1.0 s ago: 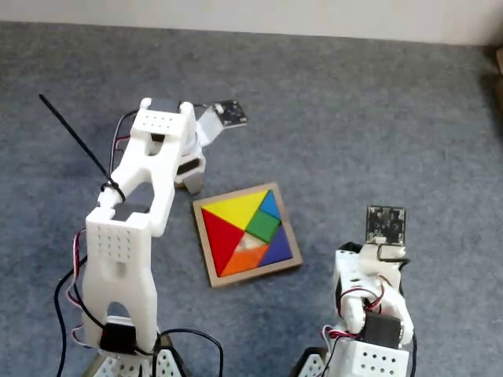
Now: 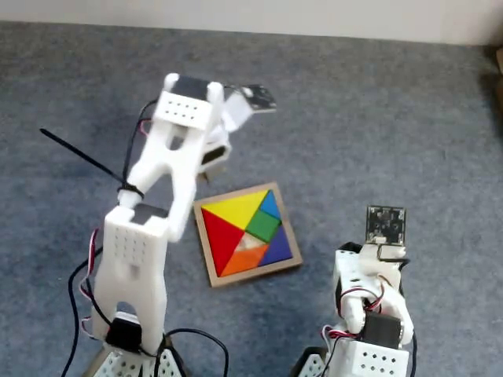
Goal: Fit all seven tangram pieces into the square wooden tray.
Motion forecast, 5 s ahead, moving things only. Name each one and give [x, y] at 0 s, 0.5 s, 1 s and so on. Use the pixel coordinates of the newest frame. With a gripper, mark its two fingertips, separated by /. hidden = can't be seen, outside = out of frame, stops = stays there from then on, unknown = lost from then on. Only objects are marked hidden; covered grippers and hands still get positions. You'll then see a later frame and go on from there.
small tan wooden triangle: [205, 170] [237, 210] [249, 241] stops
left gripper: [216, 173]/[200, 168] [246, 213]/[231, 206] [256, 243]/[242, 236] [247, 236]/[230, 228] [203, 236]/[187, 228] [157, 254]/[142, 247] [149, 269]/[135, 264] [150, 280]/[136, 276] [153, 284]/[139, 280] stops
right gripper: [377, 279]/[362, 277] [377, 279]/[362, 277] [377, 279]/[362, 277] [377, 279]/[362, 277] [377, 279]/[362, 277] [377, 279]/[362, 277] [377, 279]/[362, 277] [376, 279]/[361, 277] [361, 280]/[345, 281] [351, 281]/[335, 283] [350, 282]/[335, 284]

